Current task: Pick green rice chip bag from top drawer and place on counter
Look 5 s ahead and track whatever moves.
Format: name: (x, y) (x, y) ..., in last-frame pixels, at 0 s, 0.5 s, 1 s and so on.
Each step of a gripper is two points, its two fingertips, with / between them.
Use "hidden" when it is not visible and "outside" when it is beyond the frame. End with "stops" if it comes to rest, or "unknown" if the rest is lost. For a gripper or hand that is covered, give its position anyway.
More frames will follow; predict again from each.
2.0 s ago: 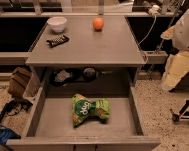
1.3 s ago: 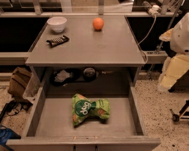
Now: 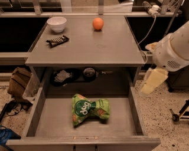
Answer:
green rice chip bag: (90, 109) (90, 109) (90, 109) (90, 109) (90, 109) (90, 109) (90, 109) (90, 109) (89, 109) (89, 103) (87, 89)
robot gripper: (142, 94)/(146, 47) (119, 101)/(125, 58) (107, 107)/(115, 67) (102, 113)/(111, 75) (96, 119)/(106, 83) (94, 121)/(104, 86) (92, 122)/(101, 90) (90, 121)/(99, 92) (90, 114)/(95, 96) (91, 106)/(94, 94) (87, 91)/(90, 80)

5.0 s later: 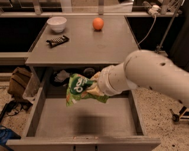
green rice chip bag: (87, 89) (86, 87) (86, 84) (92, 64) (100, 50) (105, 47) (104, 45) (101, 46) (98, 47) stops
robot gripper: (87, 91)/(90, 80) (87, 88)/(90, 77) (87, 86)/(90, 74) (91, 63)/(94, 52) (98, 49)/(101, 37) (103, 45)/(106, 34) (102, 44)/(105, 33) (100, 45)/(102, 35) (97, 46)/(100, 36) stops

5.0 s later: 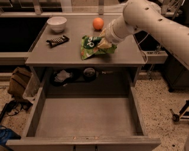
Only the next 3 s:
robot gripper: (97, 46)/(100, 36) (98, 55)/(100, 31) (100, 60)/(102, 24) (105, 58)/(108, 19) (120, 50)/(124, 9) (139, 38)/(145, 0) (159, 28)/(167, 0)

